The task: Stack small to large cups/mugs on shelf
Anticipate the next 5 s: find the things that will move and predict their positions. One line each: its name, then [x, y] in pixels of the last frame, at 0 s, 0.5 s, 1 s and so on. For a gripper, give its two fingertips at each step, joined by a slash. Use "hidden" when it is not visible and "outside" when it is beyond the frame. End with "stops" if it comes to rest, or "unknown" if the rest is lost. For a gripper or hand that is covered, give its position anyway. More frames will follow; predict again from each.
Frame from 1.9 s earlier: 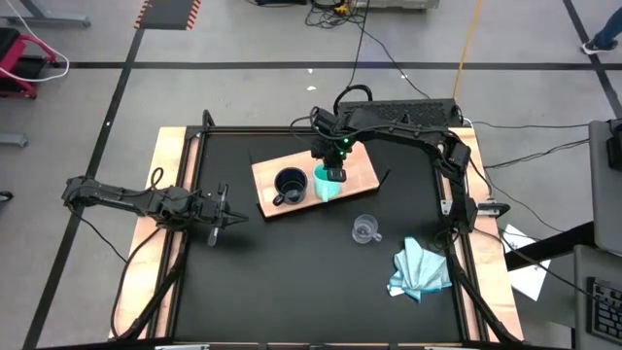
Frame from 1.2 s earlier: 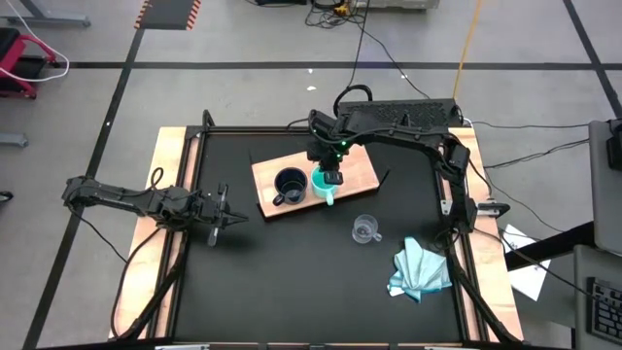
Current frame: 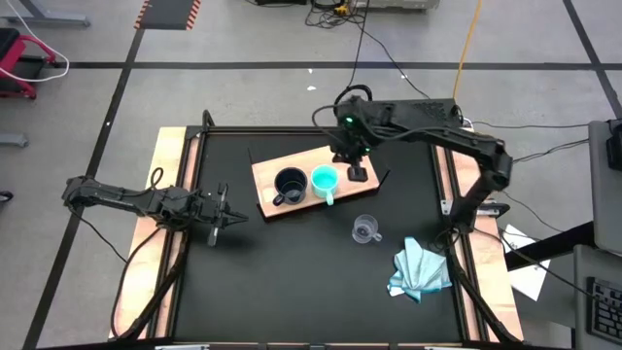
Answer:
right gripper: [344, 160]/[357, 178] [351, 180]/[373, 198] [358, 199]/[388, 217] [365, 219]/[404, 237] [368, 220]/[406, 238] [364, 219]/[403, 237] [359, 218]/[399, 236] [364, 225]/[390, 231] [364, 228]/[384, 231] [364, 229]/[381, 232] [367, 232]/[376, 233]

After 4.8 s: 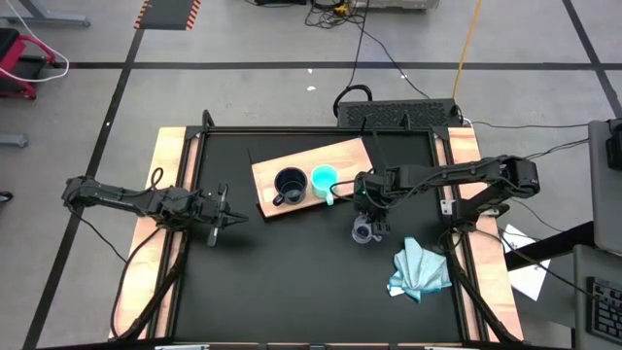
clear plastic cup: [365, 229] [364, 229] [360, 224] [360, 218] [364, 213] [359, 195] [358, 172] [356, 160] [354, 163] [352, 167] [353, 171]
right gripper: [363, 230]/[379, 232] [369, 230]/[374, 231] [367, 224]/[373, 226] [373, 215]/[378, 219] [374, 209]/[381, 214] [367, 190]/[374, 197] [363, 168]/[370, 175] [357, 158]/[363, 164] [355, 161]/[359, 167] [353, 163]/[357, 168] [354, 166]/[358, 171]

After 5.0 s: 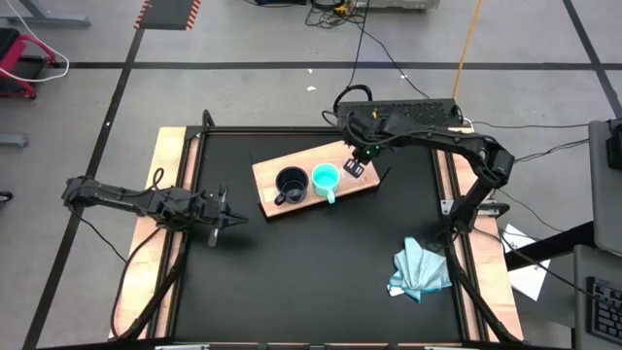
left gripper: [248, 221]/[248, 219] [248, 221]/[248, 219] [248, 221]/[248, 219] [248, 221]/[248, 219] [246, 221]/[246, 219] [243, 222]/[243, 219] [241, 223]/[241, 220] [237, 209]/[237, 207] [235, 197]/[235, 195] [234, 199]/[234, 197] [237, 203]/[237, 201]
right gripper: [354, 166]/[358, 171] [353, 167]/[357, 172] [353, 168]/[357, 173] [350, 167]/[357, 174] [359, 169]/[371, 181] [371, 171]/[388, 190] [383, 173]/[404, 199] [399, 182]/[401, 185] [403, 186]/[403, 188] [398, 190]/[398, 192] [390, 197]/[390, 199]

